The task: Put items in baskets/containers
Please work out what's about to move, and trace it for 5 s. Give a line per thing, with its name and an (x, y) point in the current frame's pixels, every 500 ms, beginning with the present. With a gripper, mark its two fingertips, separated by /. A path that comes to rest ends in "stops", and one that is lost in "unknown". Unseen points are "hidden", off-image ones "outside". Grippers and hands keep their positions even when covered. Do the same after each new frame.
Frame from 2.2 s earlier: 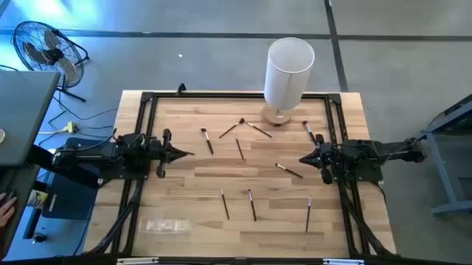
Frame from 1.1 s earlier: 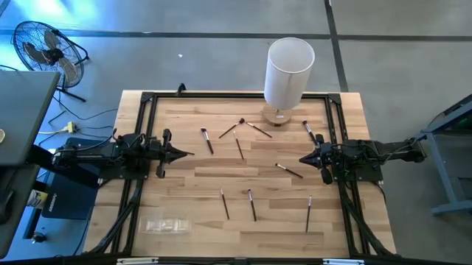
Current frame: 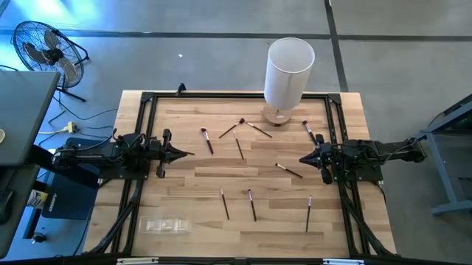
thick black makeup brush: (207, 141) (207, 141) (207, 141) (207, 141) (207, 141) (207, 141) (208, 141) (211, 141) (216, 145) (202, 179) (187, 200)
robot's left gripper: (188, 156)/(188, 156) (188, 156)/(188, 156) (191, 146)/(191, 146) (206, 126)/(206, 126) (203, 127)/(205, 127) (199, 129)/(205, 128) (202, 129)/(208, 128) (210, 128)/(210, 128) (215, 125)/(215, 125) (205, 166)/(205, 166) (191, 195)/(191, 195)

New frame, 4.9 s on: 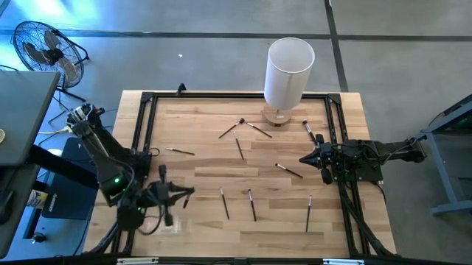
thick black makeup brush: (188, 197) (181, 221) (177, 216) (180, 218) (183, 220) stops
robot's left gripper: (193, 191)/(193, 191) (184, 220)/(184, 220) (177, 212)/(177, 212) (181, 211)/(181, 211) (182, 210)/(181, 212) (184, 204)/(181, 212) (208, 180)/(208, 188) (225, 151)/(227, 157) (229, 146)/(233, 150) (212, 157)/(216, 160) (210, 157)/(214, 160)
robot's right gripper: (299, 161)/(299, 161) (299, 161)/(299, 161) (299, 161)/(299, 161) (299, 161)/(299, 161) (299, 161)/(299, 161) (299, 161)/(299, 161) (299, 161)/(299, 161) (299, 161)/(299, 161) (299, 159)/(299, 158) (298, 151)/(298, 151) (275, 151)/(275, 151)

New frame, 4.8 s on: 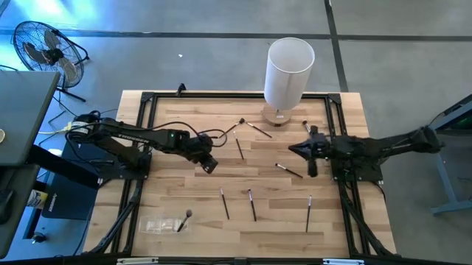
small-tipped black makeup brush: (289, 171) (289, 171) (289, 171) (289, 171) (289, 171) (282, 167) (258, 152) (240, 144) (235, 145) stops
robot's left gripper: (209, 158)/(213, 161) (211, 158)/(214, 163) (201, 160)/(204, 165) (201, 160)/(203, 165) (201, 161)/(204, 166) (202, 160)/(204, 164) (217, 149)/(218, 155) (227, 143)/(228, 150) (236, 141)/(236, 148) (239, 138)/(240, 145) (244, 140)/(244, 147)
robot's right gripper: (286, 149)/(286, 149) (273, 158)/(275, 155) (274, 165)/(277, 159) (274, 166)/(276, 161) (277, 168)/(278, 166) (273, 163)/(273, 163) (250, 138)/(250, 138) (237, 136)/(237, 136) stops

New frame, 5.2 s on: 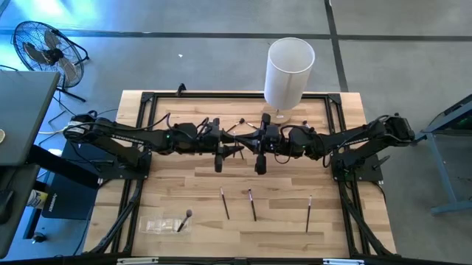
small-tipped black makeup brush: (235, 146) (235, 148) (224, 153) (194, 172) (174, 193) (171, 202) (174, 214) (178, 222) stops
robot's left gripper: (244, 141)/(244, 147) (244, 145)/(244, 146) (234, 152)/(234, 153) (202, 173)/(202, 173) (176, 199)/(176, 200) (176, 204)/(175, 205) (178, 216)/(178, 217) (182, 222)/(181, 224) (186, 213)/(183, 219) (190, 189)/(190, 193) (216, 163)/(216, 163)
robot's right gripper: (236, 139)/(236, 139) (236, 139)/(236, 139) (246, 144)/(247, 137) (262, 167)/(262, 166) (251, 190)/(251, 190) (254, 196)/(255, 196) (255, 196)/(255, 196) (255, 196)/(255, 196) (255, 195)/(255, 195) (255, 193)/(255, 193) (268, 182)/(268, 182)

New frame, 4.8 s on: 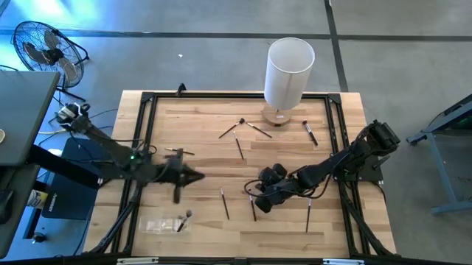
robot's left gripper: (206, 174)/(206, 175) (225, 150)/(225, 150) (239, 124)/(239, 124) (245, 111)/(247, 114) (241, 114)/(244, 118) (238, 120)/(241, 124) (239, 125)/(242, 129) (229, 144)/(232, 149) (219, 161)/(219, 162) (196, 163)/(196, 163) (177, 157)/(177, 157)
robot's right gripper: (257, 186)/(257, 186) (282, 176)/(283, 176) (284, 171)/(284, 171) (284, 165)/(284, 165) (284, 163)/(284, 163) (281, 163)/(281, 163) (280, 165)/(280, 165) (274, 164)/(274, 164) (259, 167)/(259, 167) (230, 154)/(230, 154) (219, 130)/(219, 130)

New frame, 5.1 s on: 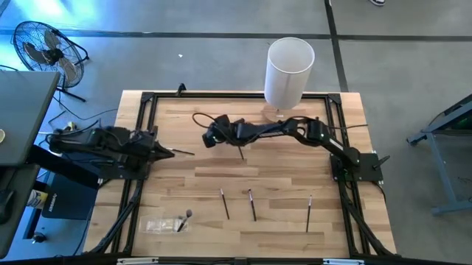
slim round-headed makeup brush: hidden hidden (235, 136) (235, 136) (235, 137) (235, 137) (236, 141) (237, 144) (224, 162) (212, 181) (194, 197)
thin fine-tipped makeup brush: (238, 145) (239, 146) (240, 148) (240, 149) (240, 149) (240, 149) hidden hidden hidden hidden (260, 126)
black and silver makeup brush: (258, 130) (258, 130) (258, 130) (258, 130) (258, 130) (258, 130) (267, 132) (277, 134) stops
robot's left gripper: (175, 155)/(175, 155) (169, 151)/(169, 151) (169, 151)/(169, 151) (170, 149)/(170, 149) (170, 149)/(170, 149) (170, 148)/(170, 148) (170, 148)/(170, 148) (171, 146)/(171, 146) (178, 152)/(178, 152) (186, 151)/(186, 151) (186, 151)/(186, 151)
robot's right gripper: (218, 131)/(218, 131) (224, 139)/(224, 139) (231, 156)/(231, 156) (230, 140)/(231, 140) (232, 125)/(238, 124) (237, 127)/(242, 126) (234, 130)/(235, 130) (228, 146)/(228, 146) (232, 172)/(232, 172) (226, 189)/(226, 189) (182, 204)/(182, 204)

